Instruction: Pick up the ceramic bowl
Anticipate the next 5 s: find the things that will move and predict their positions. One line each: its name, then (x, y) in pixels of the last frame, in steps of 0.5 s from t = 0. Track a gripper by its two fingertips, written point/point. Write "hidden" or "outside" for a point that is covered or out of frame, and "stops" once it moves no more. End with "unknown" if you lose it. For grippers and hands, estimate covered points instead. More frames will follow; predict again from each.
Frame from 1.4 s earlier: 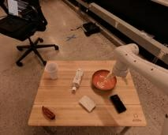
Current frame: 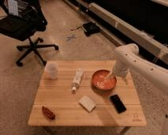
robot's right gripper: (124, 83)/(106, 79) (123, 85)/(105, 80) (122, 85)/(105, 81) (122, 85)/(105, 82) (121, 85)/(105, 82) (119, 85)/(106, 83) (117, 85)/(106, 83) (118, 86)/(105, 84) (114, 87)/(109, 86) (113, 84)/(112, 84) (115, 79)/(114, 79)

